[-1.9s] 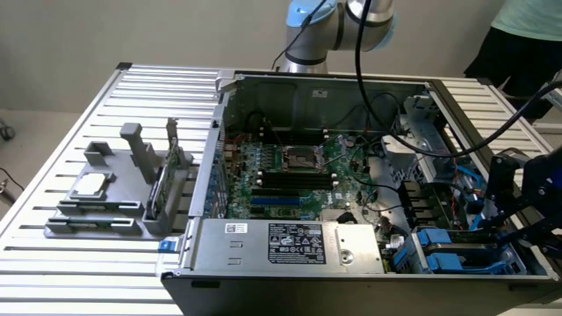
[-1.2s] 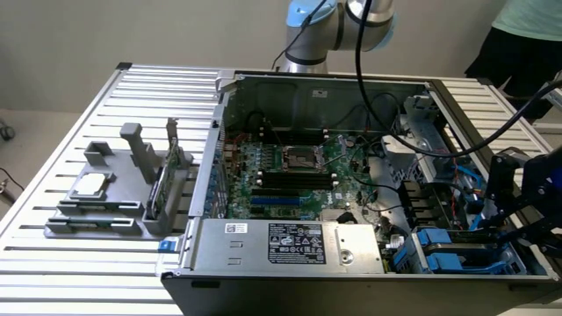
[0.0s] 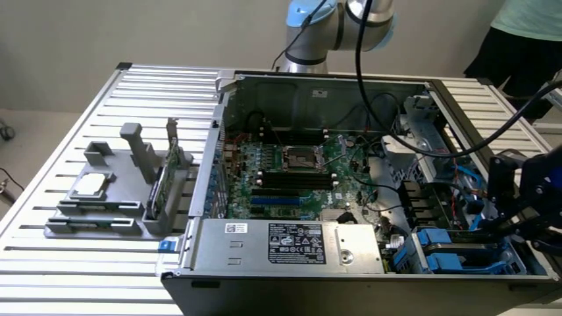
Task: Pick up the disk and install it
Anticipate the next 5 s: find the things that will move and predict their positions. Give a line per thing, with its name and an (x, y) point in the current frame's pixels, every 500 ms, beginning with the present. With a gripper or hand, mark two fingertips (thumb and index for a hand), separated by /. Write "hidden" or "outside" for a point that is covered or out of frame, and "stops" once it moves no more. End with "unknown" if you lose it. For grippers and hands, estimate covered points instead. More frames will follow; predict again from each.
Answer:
gripper: (491, 236)/(486, 231) (486, 234)/(482, 229) (484, 231)/(479, 226) (479, 231)/(474, 226) (470, 232)/(466, 226) (468, 238)/(463, 233) (469, 241)/(464, 235) (468, 239)/(464, 234) stops

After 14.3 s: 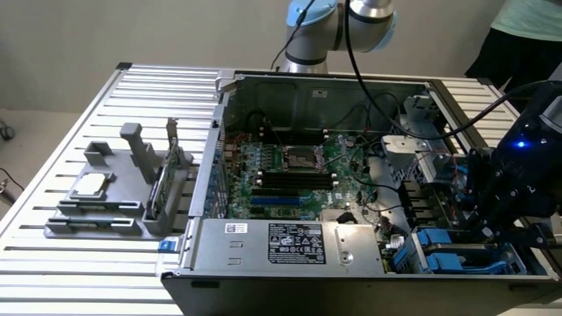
human hand on the right: outside outside outside outside outside outside outside outside (491, 60)/(484, 62) (488, 67)/(481, 70) (496, 73)/(488, 75)
gripper: (471, 237)/(468, 232) (471, 238)/(468, 232) (474, 239)/(468, 228) (483, 232)/(476, 221) (492, 224)/(484, 212) (480, 222)/(473, 210) (463, 222)/(456, 210) (462, 222)/(456, 210) stops

